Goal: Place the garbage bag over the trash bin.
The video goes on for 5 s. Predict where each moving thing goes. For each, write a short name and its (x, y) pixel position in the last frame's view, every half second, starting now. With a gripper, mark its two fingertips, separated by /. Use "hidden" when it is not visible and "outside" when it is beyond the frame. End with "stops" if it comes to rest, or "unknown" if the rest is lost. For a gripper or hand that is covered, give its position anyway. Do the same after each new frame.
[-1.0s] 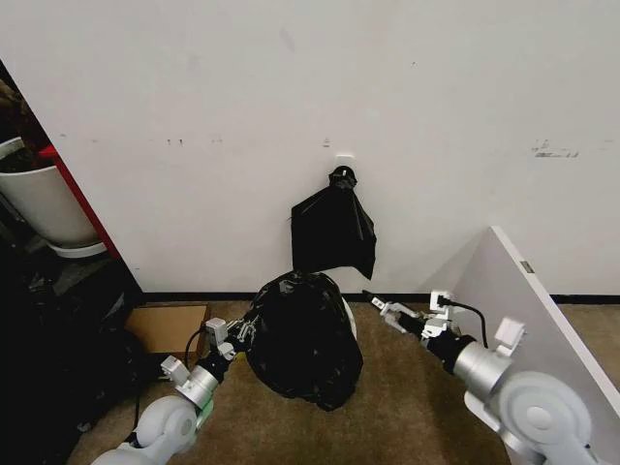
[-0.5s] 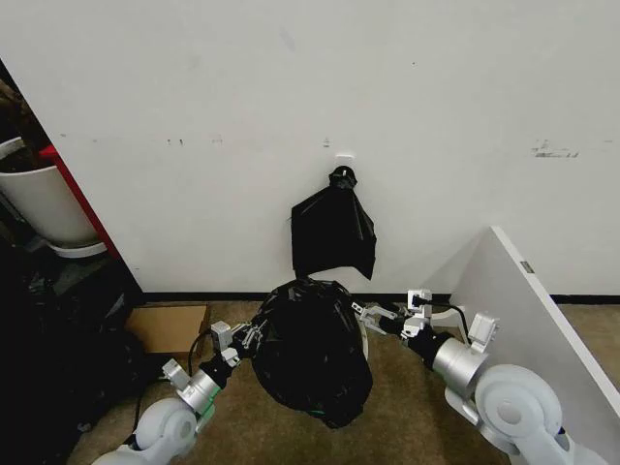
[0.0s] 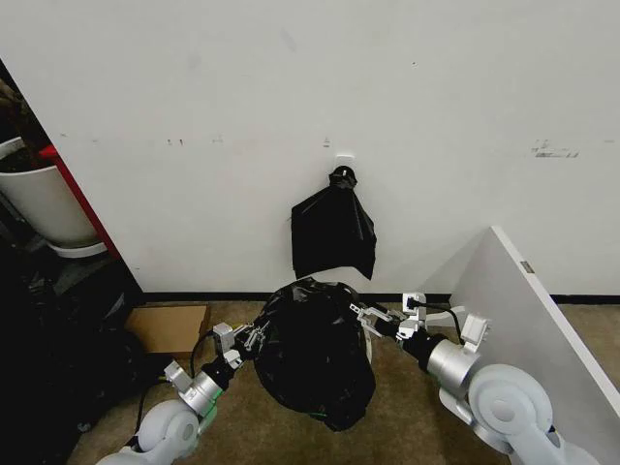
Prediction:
black garbage bag: (315, 352) (316, 353) (321, 353) (322, 352) (316, 348) (314, 337) (312, 325) stops
pale green trash bin: (314, 350) (314, 350) (317, 351) (318, 350) (314, 347) (312, 340) (311, 330) (310, 336) stops
robot's left gripper: (272, 308)/(273, 308) (271, 307)/(272, 308) (275, 307)/(276, 308) (274, 304)/(275, 304) (271, 309)/(272, 309) (269, 316)/(270, 316) (268, 313)/(270, 313) (266, 316)/(277, 310) (250, 325)/(276, 314) (233, 308)/(272, 309) (168, 308)/(219, 307)
robot's right gripper: (365, 301)/(347, 298) (360, 298)/(356, 297) (366, 294)/(366, 294) (373, 292)/(373, 292) (382, 286)/(373, 285) (413, 285)/(389, 278) (396, 299)/(367, 293) (393, 302)/(364, 297) (389, 305)/(359, 300) (430, 293)/(388, 294) (465, 320)/(415, 318)

